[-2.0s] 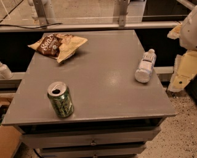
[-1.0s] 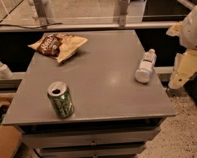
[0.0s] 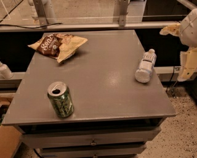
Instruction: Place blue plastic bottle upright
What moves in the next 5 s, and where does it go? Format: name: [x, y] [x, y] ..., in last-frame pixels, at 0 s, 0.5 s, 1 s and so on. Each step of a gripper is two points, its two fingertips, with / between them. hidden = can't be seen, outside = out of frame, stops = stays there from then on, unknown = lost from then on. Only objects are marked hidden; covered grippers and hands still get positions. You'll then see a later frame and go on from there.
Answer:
robot gripper with yellow fingers: [160, 33]/[179, 80] [157, 34]/[183, 79] [152, 34]/[185, 76] [148, 37]/[185, 75] [144, 39]/[184, 74] [140, 41]/[183, 72] [136, 42]/[180, 69] [135, 45]/[178, 69] [134, 48]/[175, 71] [133, 51]/[172, 73] [135, 57]/[165, 75]

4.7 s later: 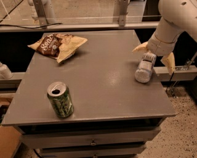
clear plastic bottle with blue and white label: [146, 66] [146, 66] [145, 66] [144, 65] [140, 63] [138, 62] [138, 61] [138, 59] [138, 54] [134, 42] [127, 32]
robot gripper with yellow fingers: [132, 52]/[171, 74] [136, 59]/[162, 75] [138, 61]/[156, 73] [137, 60]/[153, 70] [133, 58]/[151, 67] [129, 58]/[148, 65] [128, 57]/[147, 63] [127, 55]/[147, 61] [126, 49]/[145, 56] [122, 37]/[140, 44] [115, 25]/[133, 32]

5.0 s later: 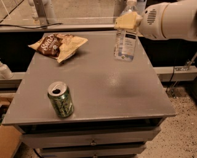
clear plastic bottle with blue and white label: [127, 32] [124, 31] [118, 31] [112, 33] [106, 34] [104, 32] [103, 32] [104, 33] [107, 38] [108, 44] [108, 50]
robot gripper with yellow fingers: [115, 25]/[133, 32] [112, 24]/[129, 29] [107, 25]/[124, 27] [103, 27]/[117, 27] [98, 28]/[110, 26] [94, 28]/[108, 24] [93, 29]/[106, 24] [94, 33]/[106, 25] [97, 40]/[108, 29] [99, 47]/[109, 34] [100, 54]/[110, 41]

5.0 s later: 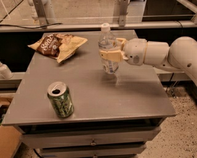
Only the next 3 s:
clear plastic bottle with blue and white label: [108, 50] [109, 54] [111, 56] [112, 56] stops
robot gripper with yellow fingers: [100, 54]/[110, 41] [101, 57]/[111, 45] [103, 58]/[113, 47] [103, 59]/[115, 48] [102, 62]/[116, 48] [104, 68]/[121, 41] [111, 63]/[132, 31]

